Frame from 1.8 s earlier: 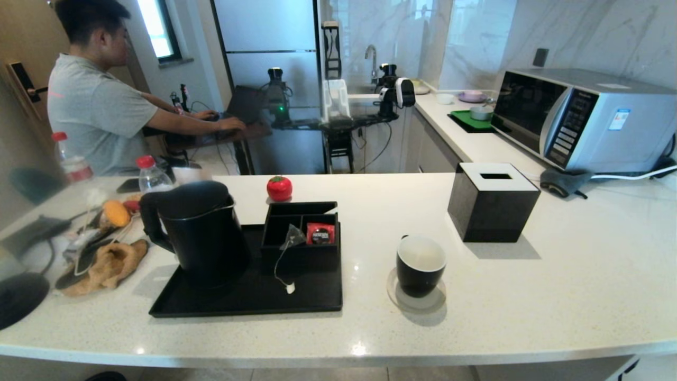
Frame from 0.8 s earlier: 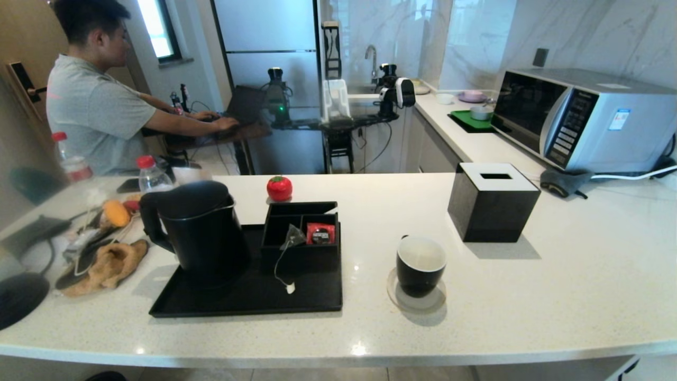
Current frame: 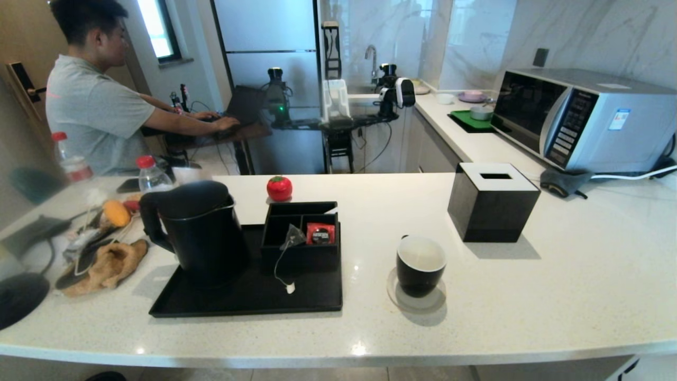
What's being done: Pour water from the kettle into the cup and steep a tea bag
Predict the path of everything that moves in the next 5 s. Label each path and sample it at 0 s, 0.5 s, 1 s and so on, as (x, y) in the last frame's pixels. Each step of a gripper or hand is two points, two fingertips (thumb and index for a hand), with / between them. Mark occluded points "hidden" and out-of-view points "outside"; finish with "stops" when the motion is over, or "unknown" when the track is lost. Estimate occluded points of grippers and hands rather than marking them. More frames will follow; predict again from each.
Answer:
robot's left gripper: outside outside (58, 252)/(60, 251) (93, 243)/(95, 243) (103, 246)/(123, 243) (102, 242)/(139, 238) (110, 234)/(151, 232) (112, 230)/(154, 227) (118, 227)/(159, 225) (122, 219)/(162, 218) (131, 210)/(170, 211)

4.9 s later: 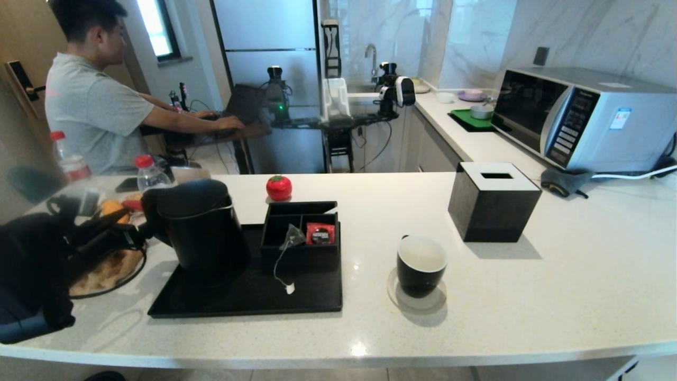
black kettle: (199, 226) (199, 226) (199, 226) (199, 226) (198, 226) (196, 224) (195, 223) (197, 221) (198, 219) (193, 217) (186, 219)
robot's left gripper: (129, 211)/(168, 211) (136, 209)/(174, 210) (138, 199)/(176, 201) (146, 191)/(183, 194) (146, 185)/(184, 189) (147, 185)/(184, 188) (157, 186)/(173, 188) (163, 186)/(177, 188) (162, 182)/(176, 183) (155, 172)/(169, 174) (146, 174)/(161, 175)

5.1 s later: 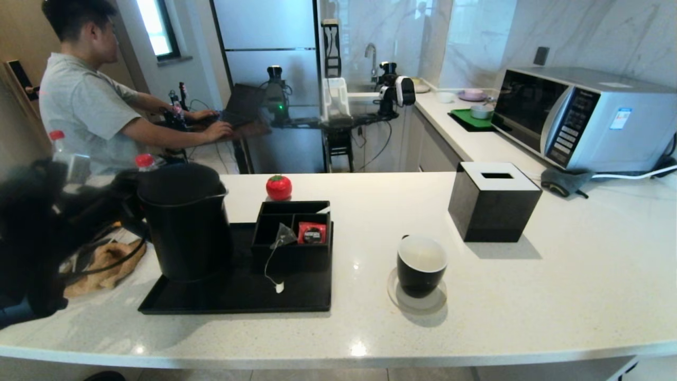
black kettle: (184, 220) (187, 214) (190, 207) (194, 201) (218, 204) (240, 214) (264, 225) (287, 226) (303, 225) (310, 226) (315, 225)
robot's left gripper: (142, 172)/(157, 173) (131, 160)/(147, 161) (130, 153)/(146, 154) (149, 145)/(165, 147) (178, 145)/(193, 147) (205, 151)/(220, 154) (230, 163)/(245, 166) (252, 161)/(267, 166) (268, 161)/(284, 166) (272, 163)/(289, 168) (283, 162)/(299, 167)

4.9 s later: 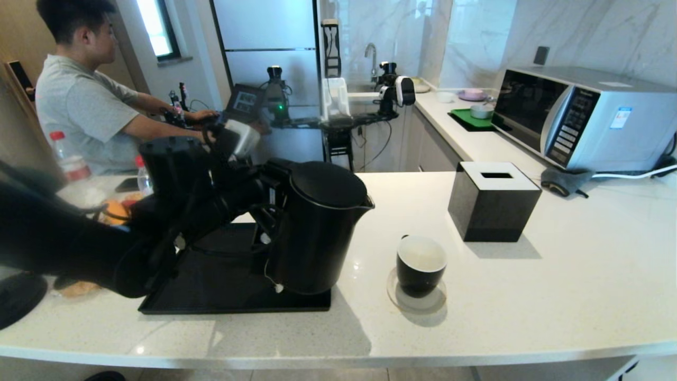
black kettle: (314, 225) (318, 223) (326, 222) (329, 223) (330, 223) (332, 223) (335, 222) (337, 224) (340, 227) stops
robot's left gripper: (280, 162)/(296, 167) (289, 161)/(304, 167) (299, 161)/(315, 167) (293, 152)/(309, 159) (293, 155)/(309, 162) (303, 154)/(319, 162) (308, 154)/(325, 163) (312, 156)/(329, 165) (315, 159)/(331, 168) stops

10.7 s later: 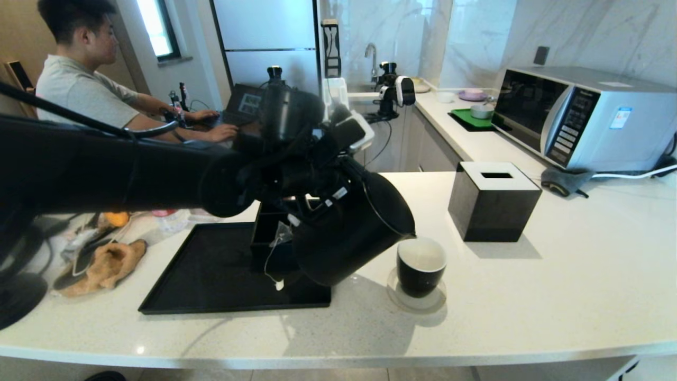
hand on the left: (208, 116)/(219, 113) (208, 116)/(219, 113) (208, 116)/(219, 113) (208, 116)/(219, 113) (208, 116)/(219, 113) (208, 116)/(219, 113) (208, 116)/(219, 113) (208, 116)/(219, 113) (192, 117)/(202, 115) (171, 118)/(180, 116) (159, 119)/(167, 117)

